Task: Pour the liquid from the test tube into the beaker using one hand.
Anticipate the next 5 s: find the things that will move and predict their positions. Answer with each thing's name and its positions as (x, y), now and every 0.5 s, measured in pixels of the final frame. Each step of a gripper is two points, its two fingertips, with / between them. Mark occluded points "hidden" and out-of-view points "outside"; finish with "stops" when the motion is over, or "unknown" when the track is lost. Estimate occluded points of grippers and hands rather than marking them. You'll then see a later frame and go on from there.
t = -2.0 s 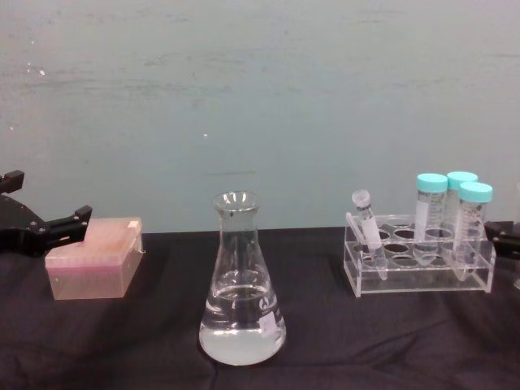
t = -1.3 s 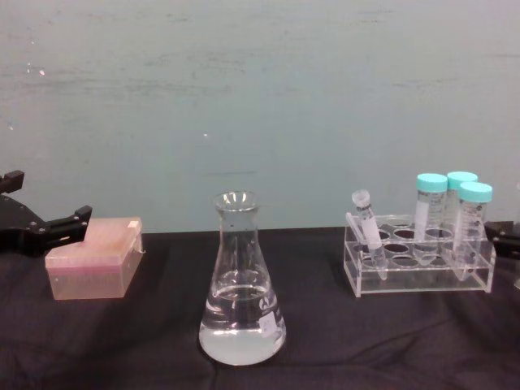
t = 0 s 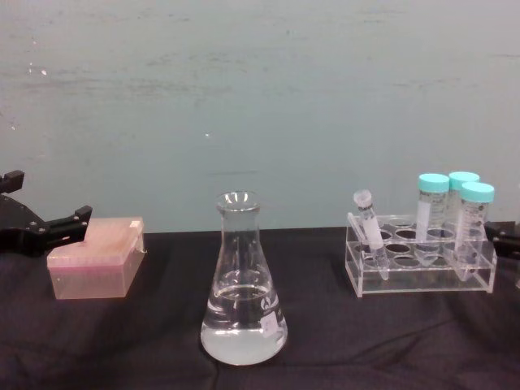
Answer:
right black gripper: (489, 229)/(518, 187) (489, 229)/(518, 187) (474, 228)/(518, 186) (407, 219)/(458, 176) (364, 212)/(413, 169) (355, 217)/(403, 177) (345, 218)/(392, 178) (339, 223)/(385, 184) (334, 226)/(380, 188) (338, 222)/(375, 191) (345, 216)/(370, 196)

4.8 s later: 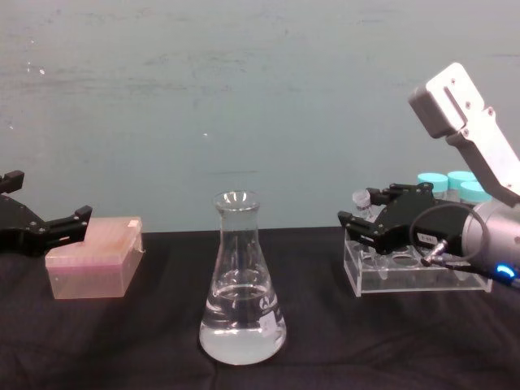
small clear test tube: (372, 236) (371, 236) (371, 236) (374, 232) (372, 217) (369, 201) (342, 165) (302, 146) (294, 152) stops
right black gripper: (343, 217)/(370, 195) (347, 214)/(370, 198) (352, 211)/(370, 201) (356, 207)/(374, 197) (354, 191)/(372, 180) (352, 175)/(370, 164) (324, 139)/(343, 127) (277, 130)/(293, 111) (262, 145)/(273, 122) (264, 152)/(272, 128) (261, 154)/(268, 130)

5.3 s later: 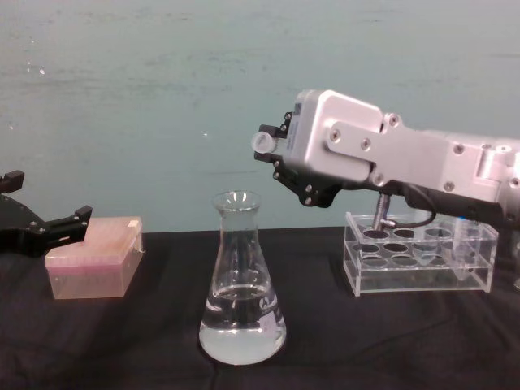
right black gripper: (259, 155)/(266, 132) (257, 157)/(262, 134) (255, 160)/(258, 135) (255, 162)/(257, 137) (258, 164)/(258, 140) (256, 167)/(256, 142) (254, 170)/(253, 145) (255, 173)/(252, 147) (256, 171)/(253, 145) (257, 172)/(253, 146) (252, 168)/(250, 143)

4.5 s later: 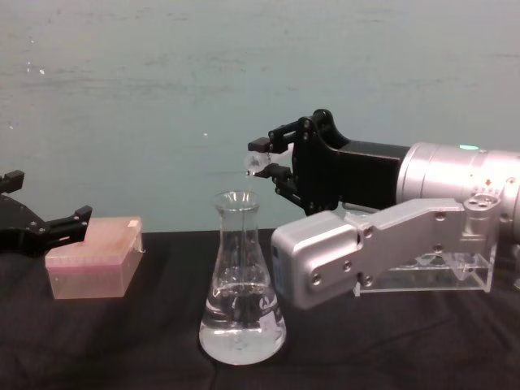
small clear test tube: (289, 149) (286, 149) (282, 149) (307, 153) (351, 159) (385, 167) (379, 179) (373, 192) (373, 209) (374, 219) (373, 226)
right black gripper: (257, 172)/(253, 146) (252, 168)/(250, 143) (247, 164)/(247, 139) (277, 155)/(282, 134) (331, 142)/(344, 129) (373, 135)/(392, 127) (367, 149)/(387, 141) (361, 162)/(380, 154) (360, 179)/(379, 173) (362, 189)/(381, 183) (359, 193)/(379, 185)

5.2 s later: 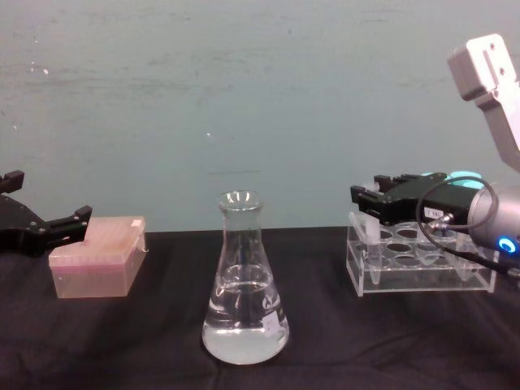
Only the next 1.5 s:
right black gripper: (355, 193)/(379, 182) (344, 198)/(389, 178) stops

